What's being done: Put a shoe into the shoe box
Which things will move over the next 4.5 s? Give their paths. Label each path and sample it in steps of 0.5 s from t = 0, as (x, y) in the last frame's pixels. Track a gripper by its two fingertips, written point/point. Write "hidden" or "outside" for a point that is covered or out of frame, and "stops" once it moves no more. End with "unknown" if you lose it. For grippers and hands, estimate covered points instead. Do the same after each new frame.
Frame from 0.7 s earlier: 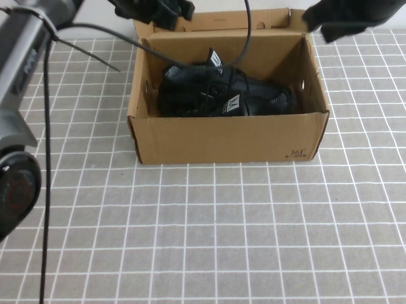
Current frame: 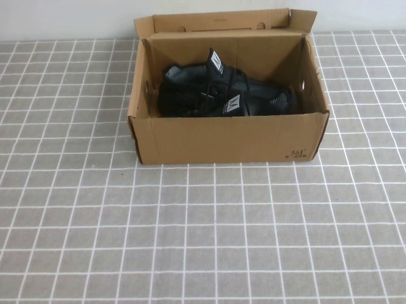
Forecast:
robot's left gripper: outside outside outside (47, 275)/(47, 275) (50, 289)/(50, 289) (50, 289)/(50, 289) (50, 289)/(50, 289) (50, 289)/(50, 289) (50, 291)/(50, 291) (33, 268)/(34, 268)

